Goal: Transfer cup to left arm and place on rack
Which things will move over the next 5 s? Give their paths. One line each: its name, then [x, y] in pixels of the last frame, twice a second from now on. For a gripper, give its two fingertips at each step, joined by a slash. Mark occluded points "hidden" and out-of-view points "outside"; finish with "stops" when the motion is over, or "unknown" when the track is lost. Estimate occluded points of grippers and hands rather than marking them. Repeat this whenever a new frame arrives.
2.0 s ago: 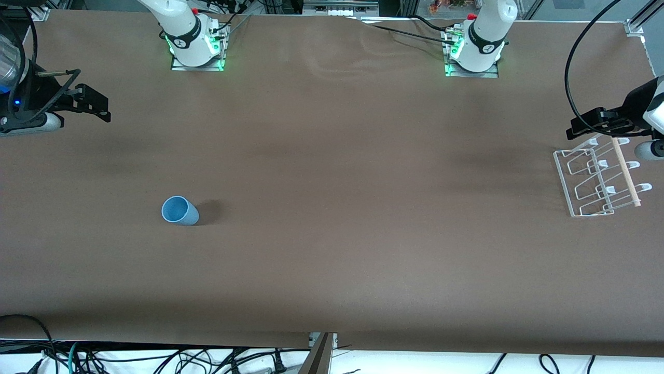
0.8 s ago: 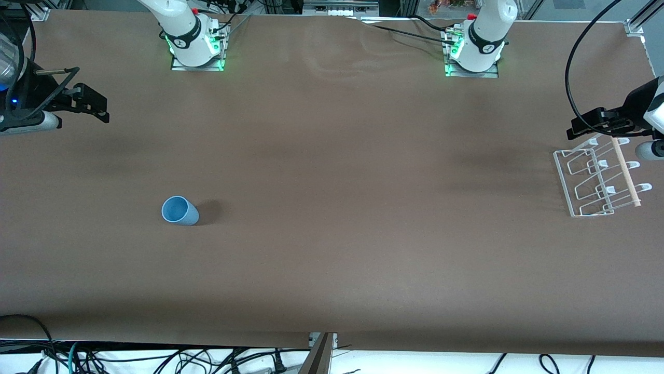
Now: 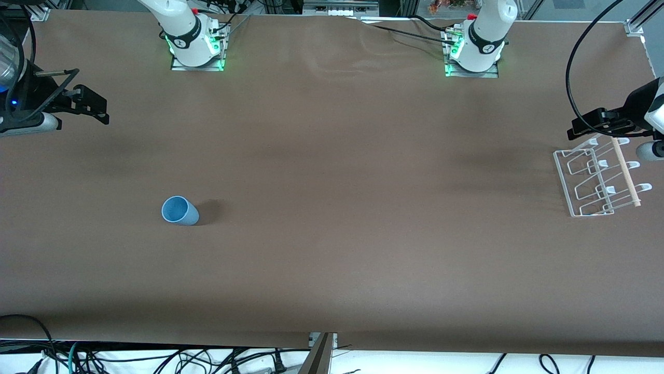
blue plastic cup: [181, 211] [181, 211] [181, 211] [181, 211] [181, 211] [181, 211] [181, 211] [181, 215] [185, 222] [231, 229] [318, 204]
robot's left gripper: [570, 135]/[610, 133] [570, 135]/[610, 132] [570, 135]/[610, 132] [570, 134]/[610, 132] [569, 134]/[609, 131] [567, 134]/[607, 131] [565, 134]/[605, 132] [564, 133]/[604, 133] [549, 132]/[587, 138] [520, 130]/[551, 149] [476, 137]/[499, 169]
robot's right gripper: [62, 125]/[105, 121] [62, 133]/[105, 129] [59, 139]/[101, 136] [59, 140]/[100, 138] [93, 180]/[129, 178] [137, 208]/[167, 205] [150, 213]/[176, 210] [170, 218]/[173, 218] [172, 224]/[173, 224] [227, 226]/[228, 226] [315, 195]/[316, 196]

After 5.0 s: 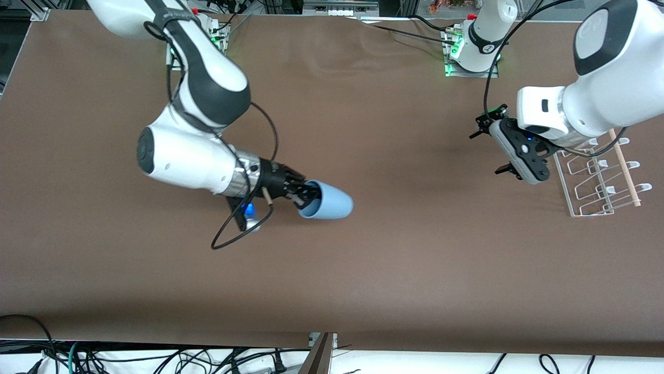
blue plastic cup: [325, 202] [385, 177] [408, 163] [405, 164] [404, 165] [405, 166] [425, 168] [485, 173] [561, 171] [608, 160] [638, 155]
robot's left gripper: [473, 137]/[496, 169] [452, 145]/[469, 183] [438, 154]/[446, 191] [411, 150]/[414, 185] [407, 160]/[410, 192] [406, 166]/[409, 192] [413, 168]/[417, 194] [488, 167]/[494, 194] [579, 159]/[585, 185] [627, 148]/[627, 175] [643, 144]/[642, 169]
robot's right gripper: [321, 194]/[322, 195] [398, 164]/[398, 165] [405, 160]/[406, 160] [404, 161]/[405, 162] [404, 162]/[405, 163] [403, 162]/[404, 163] [389, 161]/[400, 175] [329, 175]/[339, 201] [216, 181]/[222, 212] [133, 160]/[152, 174] [83, 167]/[113, 172]

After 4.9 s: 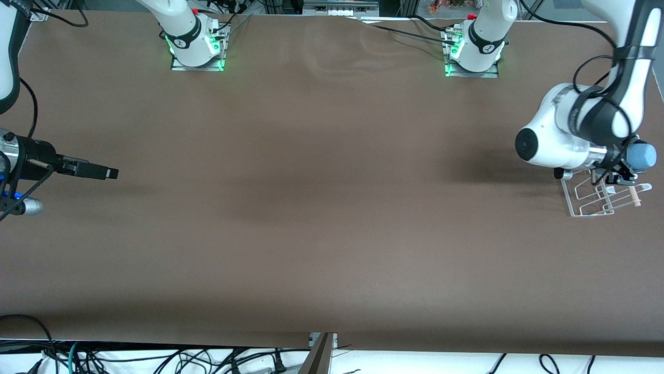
blue plastic cup: [637, 157] [641, 149] [629, 141] [621, 138] [615, 136] [609, 140] [577, 152] stops
robot's left gripper: [645, 146]/[644, 172] [652, 138]/[650, 163] [639, 131]/[638, 155] [630, 127]/[630, 150] [626, 127]/[625, 150] [621, 130]/[620, 152] [621, 126]/[620, 156] [624, 124]/[637, 153] [613, 131]/[642, 157] [589, 137]/[629, 157] [573, 144]/[617, 151]
robot's right gripper: [88, 166]/[116, 173] [85, 160]/[116, 161] [68, 106]/[110, 102] [91, 105]/[136, 100] [86, 120]/[127, 117] [83, 116]/[124, 113] [82, 116]/[123, 113] [82, 117]/[123, 114] [78, 119]/[120, 117] [75, 123]/[117, 121] [76, 124]/[117, 122]

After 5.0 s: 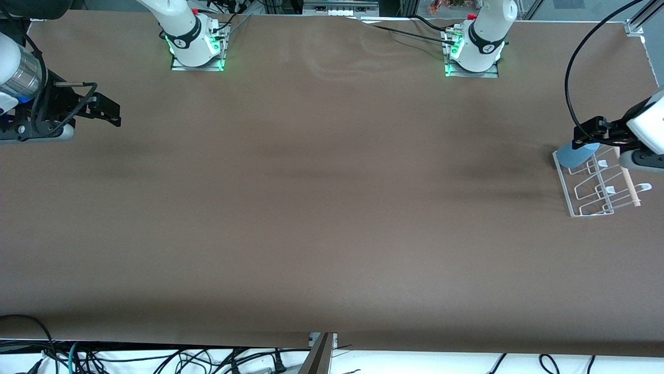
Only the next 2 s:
robot's left gripper: [574, 145]/[618, 151] [567, 145]/[606, 141] [562, 142]/[600, 138] stops

